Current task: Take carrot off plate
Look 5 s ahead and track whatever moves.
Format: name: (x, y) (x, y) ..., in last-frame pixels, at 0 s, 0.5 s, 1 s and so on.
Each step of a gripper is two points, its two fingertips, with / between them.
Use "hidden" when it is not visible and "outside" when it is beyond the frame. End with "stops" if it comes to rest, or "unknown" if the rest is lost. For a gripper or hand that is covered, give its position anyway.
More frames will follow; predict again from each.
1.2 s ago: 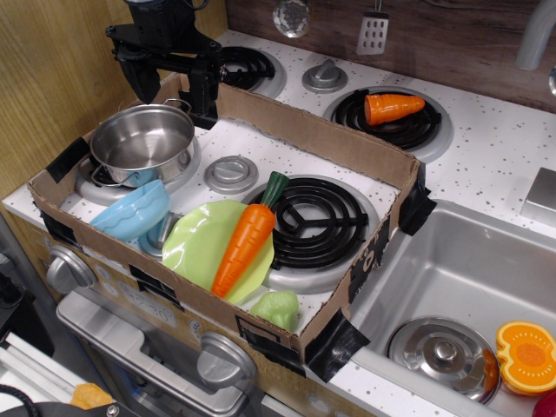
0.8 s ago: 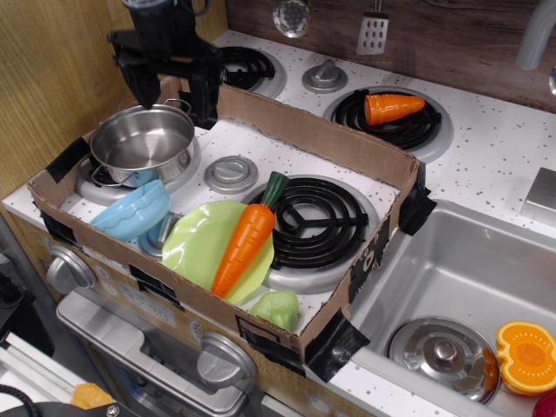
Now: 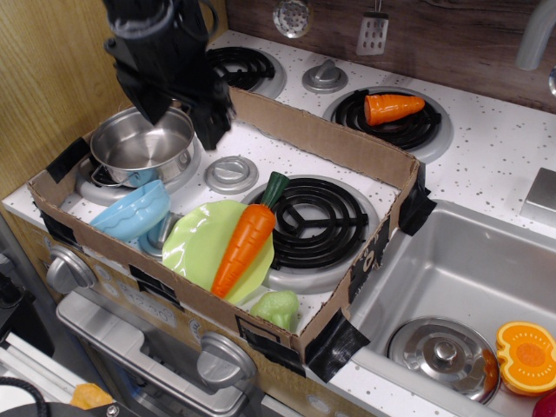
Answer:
orange carrot with green stem: (248, 238) (248, 238) (248, 238) (245, 240) (244, 239) (247, 222) (257, 166) (283, 134) (311, 128) (311, 139) (293, 150)
black robot gripper: (153, 124)/(210, 150) (189, 185)/(248, 214) (211, 214)/(267, 243) (220, 226)/(267, 248) (226, 231)/(266, 248) (231, 214)/(272, 230) (249, 160)/(281, 179) (288, 137)/(297, 154) (325, 136)/(316, 153) (321, 148)/(311, 164) (317, 151)/(306, 177)

